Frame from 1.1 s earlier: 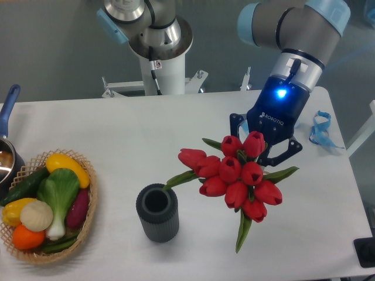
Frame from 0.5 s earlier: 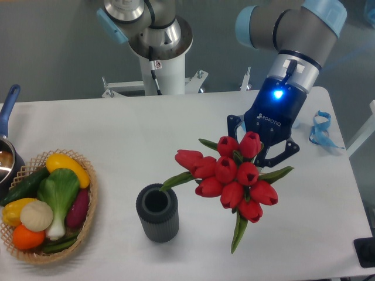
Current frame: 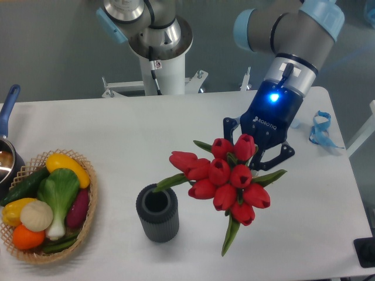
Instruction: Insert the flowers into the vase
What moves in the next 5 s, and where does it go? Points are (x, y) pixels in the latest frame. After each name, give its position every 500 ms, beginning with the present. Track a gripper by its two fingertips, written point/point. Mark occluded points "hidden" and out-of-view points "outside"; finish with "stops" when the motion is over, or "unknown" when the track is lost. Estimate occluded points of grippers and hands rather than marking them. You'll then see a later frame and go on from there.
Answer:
red tulip bouquet: (224, 181) (199, 156) (158, 145) (137, 149) (132, 160) (137, 174) (141, 186) (143, 196) (145, 206) stops
gripper: (242, 186)/(229, 179) (208, 175)/(196, 166) (157, 168)/(147, 157) (141, 169)/(132, 158) (138, 181)/(129, 170) (142, 190)/(134, 179) (145, 198)/(138, 188) (146, 204)/(140, 194) (167, 214)/(145, 183) (194, 204)/(168, 177) (269, 169)/(237, 152)

